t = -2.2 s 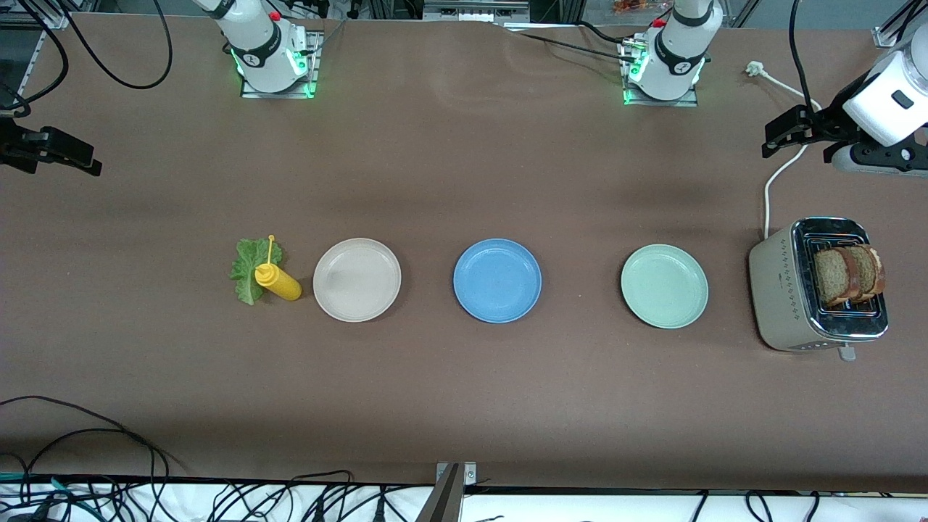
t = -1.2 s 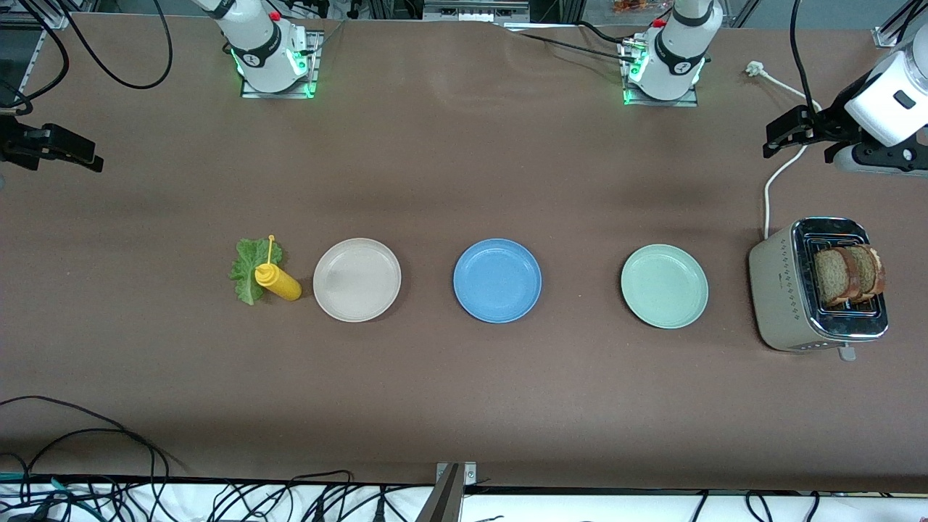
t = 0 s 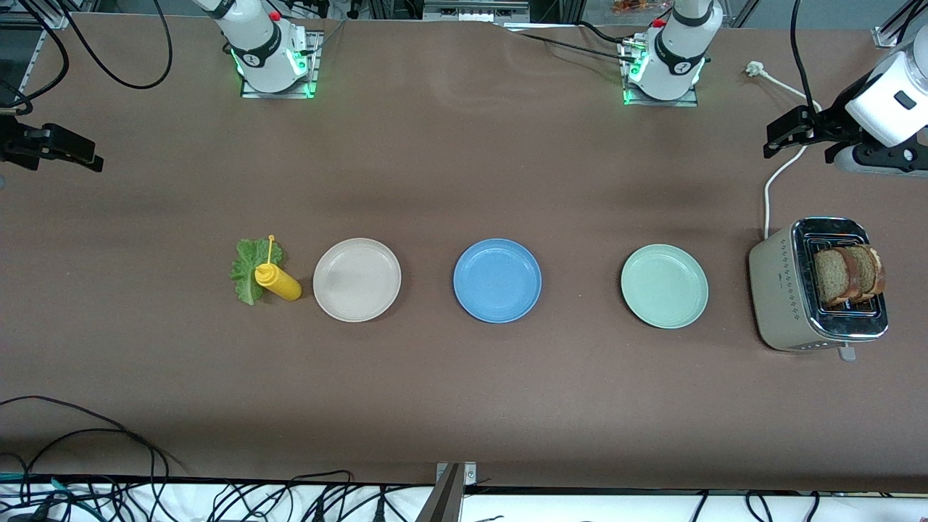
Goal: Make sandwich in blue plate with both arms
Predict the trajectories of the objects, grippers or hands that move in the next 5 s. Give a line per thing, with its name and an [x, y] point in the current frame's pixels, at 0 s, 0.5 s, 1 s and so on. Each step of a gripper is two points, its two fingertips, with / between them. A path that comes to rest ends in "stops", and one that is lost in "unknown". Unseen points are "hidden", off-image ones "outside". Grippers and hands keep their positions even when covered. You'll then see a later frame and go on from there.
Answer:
robot's right gripper: [39, 164]/[98, 166] [39, 164]/[98, 166] [39, 164]/[98, 166] [39, 164]/[98, 166] [39, 164]/[98, 166] [34, 163]/[93, 166] [32, 163]/[92, 165] [31, 162]/[90, 165] [28, 161]/[88, 163] [24, 160]/[84, 163] [18, 159]/[78, 162]

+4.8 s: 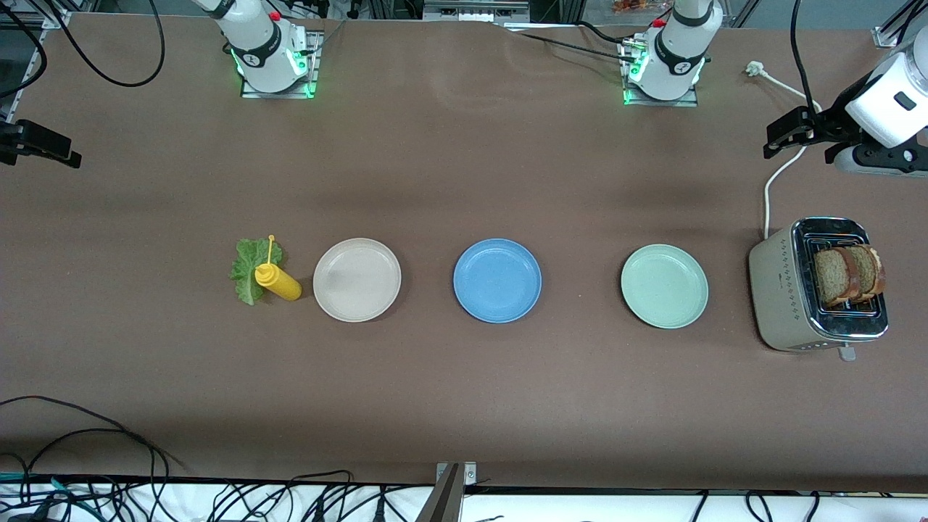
slice of toasted bread: [831, 278] [831, 278] [831, 278] [831, 278] [831, 278] [831, 278] [831, 278] [831, 278] [831, 276] [832, 269] [830, 244]
robot's left gripper: [767, 152]/[824, 157] [767, 152]/[824, 157] [771, 153]/[828, 157] [787, 166]/[845, 168] [813, 208]/[871, 208] [862, 247]/[920, 249] [837, 281]/[889, 286] [827, 279]/[865, 282] [832, 276]/[844, 277] [850, 266]/[856, 266] [865, 238]/[870, 239]

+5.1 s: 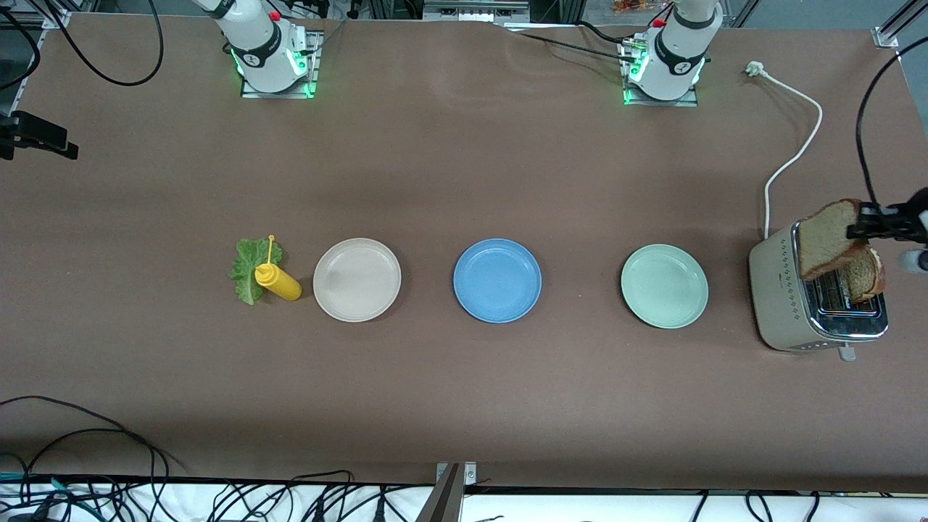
slice of toasted bread: [829, 239] [712, 232] [579, 246] [496, 259] [489, 271] [493, 279] stops
robot's left gripper: [854, 233]/[859, 234] [732, 225]/[736, 227] [590, 239]/[593, 241] [499, 261]/[502, 263] [501, 272]/[504, 274] [507, 282]/[519, 287] [544, 282]/[573, 298] [621, 276]/[659, 297] [694, 255]/[748, 273] [744, 202]/[803, 213] [742, 171]/[801, 182]
robot's right gripper: [14, 153]/[74, 153] [14, 153]/[74, 153] [13, 152]/[73, 152] [13, 152]/[73, 152] [13, 152]/[73, 152] [15, 153]/[75, 152] [25, 157]/[83, 153] [84, 214]/[138, 209] [132, 267]/[181, 264] [176, 294]/[220, 291] [200, 286]/[241, 283]

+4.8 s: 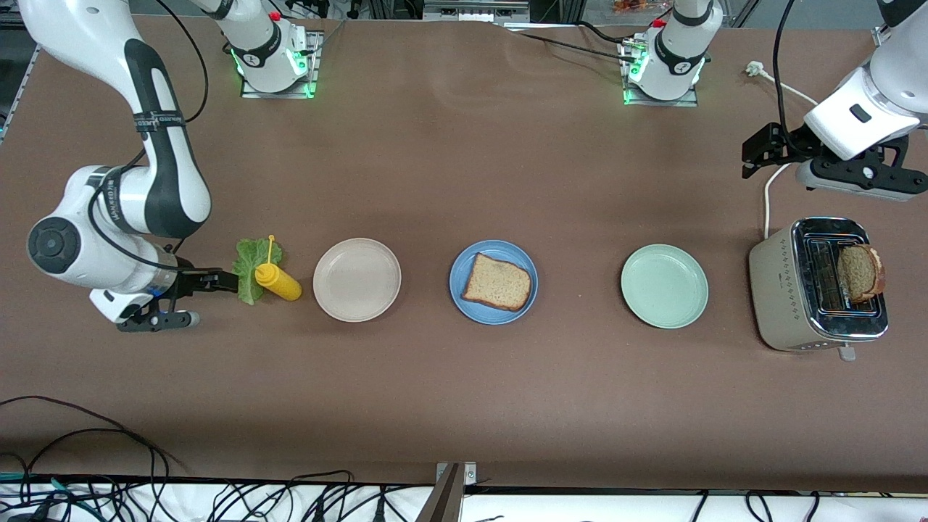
green lettuce leaf: [255, 268] [255, 268] [255, 268] [255, 268] [254, 267] [242, 262] [224, 244] [220, 220] [276, 216] [358, 229] [433, 245]
robot's right gripper: [191, 292]/[233, 289] [215, 277]/[254, 273] [213, 276]/[251, 267] [213, 279]/[251, 269] [228, 280]/[253, 273] [226, 272]/[235, 269] [204, 255]/[210, 252] [187, 224]/[192, 221] [251, 222]/[257, 221] [340, 231]/[346, 231] [417, 240]/[422, 241]

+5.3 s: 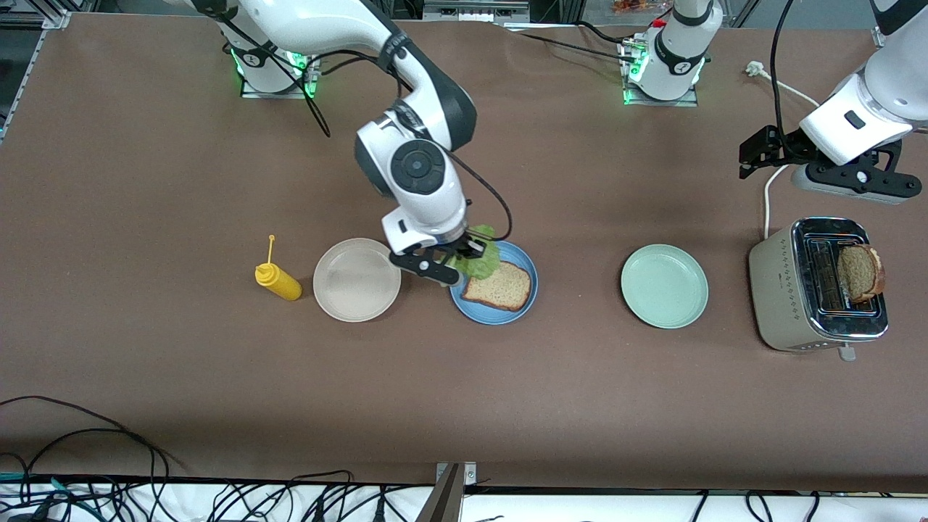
green lettuce leaf: [476, 254] [497, 270] [499, 276] stops
robot's right gripper: [451, 253]/[456, 255] [488, 270]/[493, 272] [485, 274]/[493, 277] [470, 270]/[501, 282] [458, 271]/[496, 283] [418, 283]/[461, 289] [331, 306]/[378, 302] [246, 293]/[291, 273] [181, 284]/[210, 250] [208, 284]/[221, 246] [237, 290]/[242, 252]

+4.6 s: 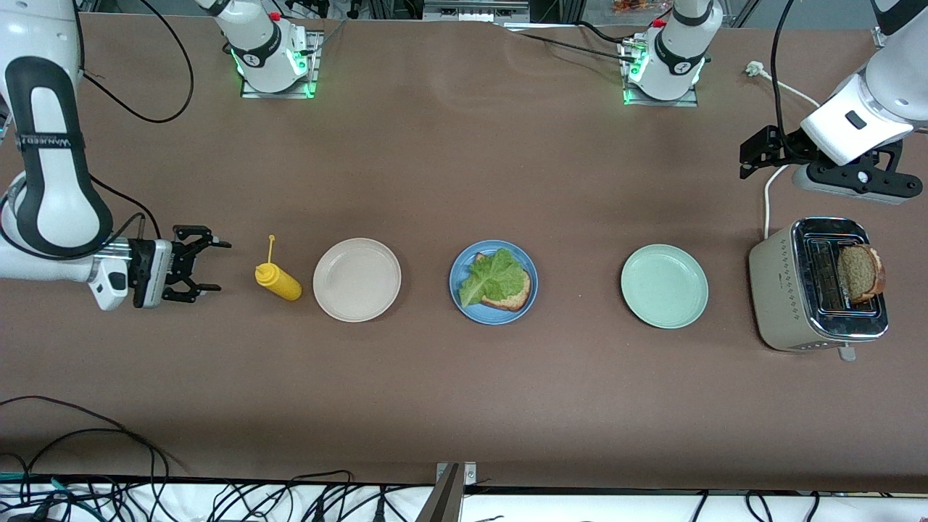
yellow mustard bottle: [278, 281] [278, 281] [278, 281] [278, 282] [280, 289] [283, 300] [321, 293] [360, 286] [391, 266] [411, 247] [409, 242]
robot's right gripper: [218, 286]/[228, 247] [243, 292]/[249, 254] [269, 303]/[276, 266] [280, 306]/[286, 270] [290, 301]/[293, 285] [289, 308]/[293, 293] [289, 302]/[293, 293] [328, 285]/[334, 277] [369, 261]/[376, 255] [386, 245]/[391, 239] [383, 240]/[386, 235]

